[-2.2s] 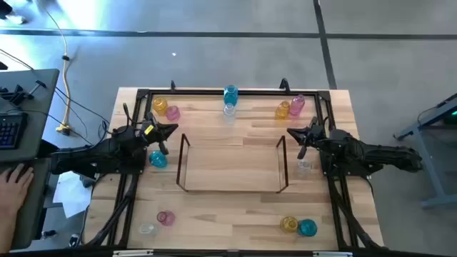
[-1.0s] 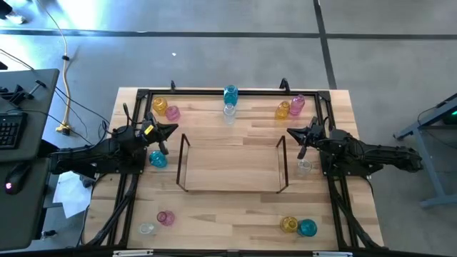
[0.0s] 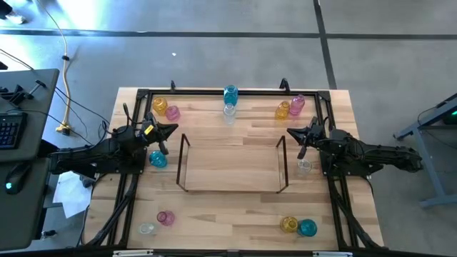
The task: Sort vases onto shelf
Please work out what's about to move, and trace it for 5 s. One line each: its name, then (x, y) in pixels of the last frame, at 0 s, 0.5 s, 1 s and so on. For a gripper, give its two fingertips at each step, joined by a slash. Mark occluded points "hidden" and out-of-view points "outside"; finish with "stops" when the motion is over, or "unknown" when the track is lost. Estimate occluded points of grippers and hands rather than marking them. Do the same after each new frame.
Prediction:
robot's right gripper: (287, 130)/(287, 130) (287, 130)/(287, 130) (287, 130)/(287, 130) (287, 130)/(287, 130) (287, 130)/(287, 130) (293, 120)/(293, 120) (281, 111)/(281, 110) (293, 125)/(297, 120) (307, 157)/(315, 150) (305, 169)/(312, 161) (302, 170)/(309, 161)

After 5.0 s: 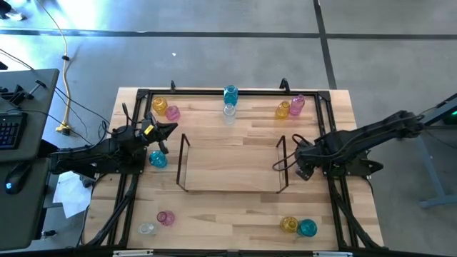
clear glass vase: (304, 168) hidden hidden hidden (306, 165) (294, 145) (281, 125) (271, 125) (262, 155) (260, 162) (261, 162)
robot's right gripper: (302, 170)/(309, 161) (302, 171)/(308, 163) (303, 170)/(307, 164) (306, 170)/(309, 166) (316, 163)/(319, 159) (307, 137)/(311, 133) (299, 114)/(303, 110) (267, 129)/(269, 123) (262, 162)/(263, 157) stops

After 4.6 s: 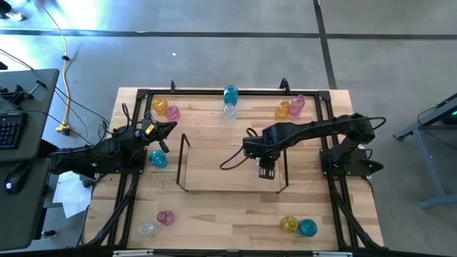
robot's right gripper: (264, 164)/(265, 159) (265, 164)/(265, 158) (264, 164)/(265, 157) (264, 164)/(265, 157) (265, 164)/(266, 157) (265, 164)/(266, 157) (265, 165)/(266, 156) (269, 165)/(270, 156) (265, 162)/(266, 153) (257, 147)/(257, 141) (225, 131)/(225, 131)

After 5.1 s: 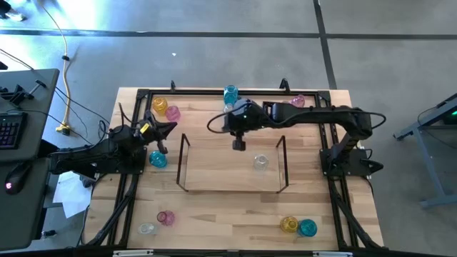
clear glass vase: (229, 114) (229, 114) (229, 114) (229, 114) (229, 114) (229, 114) (229, 114) (245, 125) (254, 137) (260, 145) (261, 148)
robot's right gripper: (222, 129)/(222, 129) (225, 116)/(226, 114) (226, 115)/(231, 106) (228, 108)/(234, 100) (225, 109)/(231, 102) (226, 110)/(228, 107) (226, 110)/(228, 107) (243, 121)/(245, 117) (253, 133)/(255, 129) (256, 138)/(257, 134) (258, 142)/(260, 138)

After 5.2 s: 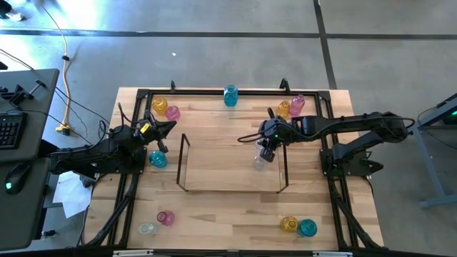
robot's right gripper: (258, 142)/(260, 139) (259, 144)/(261, 139) (261, 146)/(264, 140) (264, 148)/(268, 141) (264, 146)/(267, 138) (265, 150)/(267, 144) (263, 161)/(263, 160) stops

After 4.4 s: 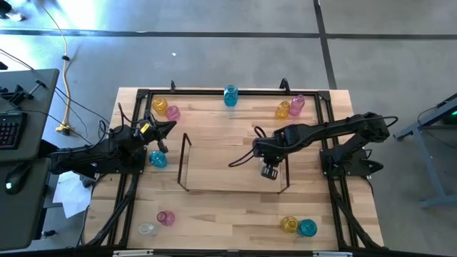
robot's right gripper: (266, 162)/(266, 162) (266, 162)/(266, 161) (264, 160)/(264, 158) (264, 160)/(265, 158) (265, 160)/(265, 158) (266, 160)/(266, 160) (266, 159)/(266, 159) (266, 156)/(266, 156) (268, 156)/(268, 156) (265, 156)/(265, 156) (256, 154)/(256, 154)

